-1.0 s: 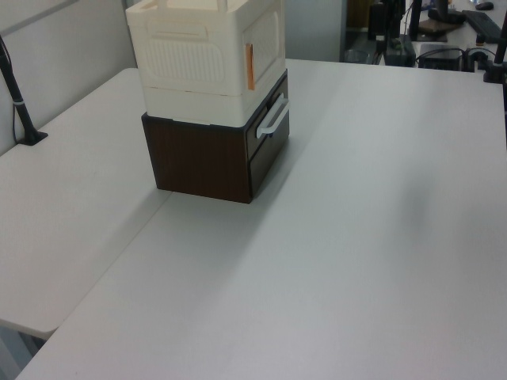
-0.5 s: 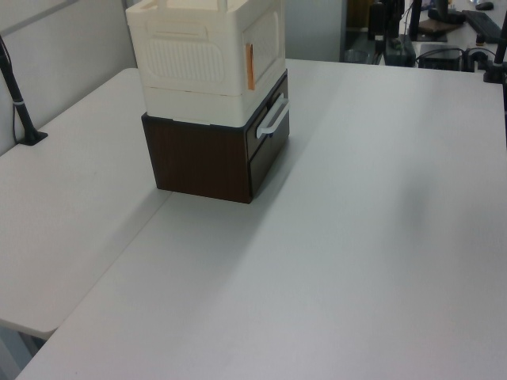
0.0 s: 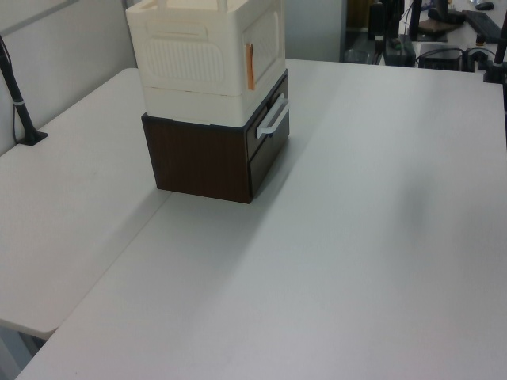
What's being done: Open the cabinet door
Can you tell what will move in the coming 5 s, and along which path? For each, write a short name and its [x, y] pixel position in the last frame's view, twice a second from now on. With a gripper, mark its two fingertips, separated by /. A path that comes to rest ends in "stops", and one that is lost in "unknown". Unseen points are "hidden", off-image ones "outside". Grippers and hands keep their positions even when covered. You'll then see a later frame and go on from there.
gripper: [394, 40]/[381, 53] [392, 42]/[380, 55] [388, 50]/[377, 64] [385, 50]/[379, 64] [334, 35]/[329, 48] [297, 47]/[293, 60] [268, 74]/[263, 88] [258, 72]/[256, 79] [253, 71]/[251, 76] [248, 70]/[245, 77] [247, 71]/[245, 75]

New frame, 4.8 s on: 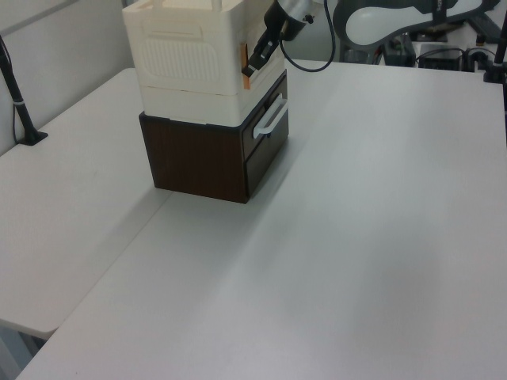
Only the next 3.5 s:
cream cabinet door with orange handle: [258, 47] [264, 48] [281, 46] [305, 42] [318, 39] [323, 36] stops
gripper: [247, 72]/[245, 76] [252, 73]/[250, 77] [282, 71]/[281, 75] [342, 50]/[341, 58] [395, 30]/[393, 41] [430, 18]/[423, 27] [417, 20]/[405, 30] [403, 35]/[390, 46]

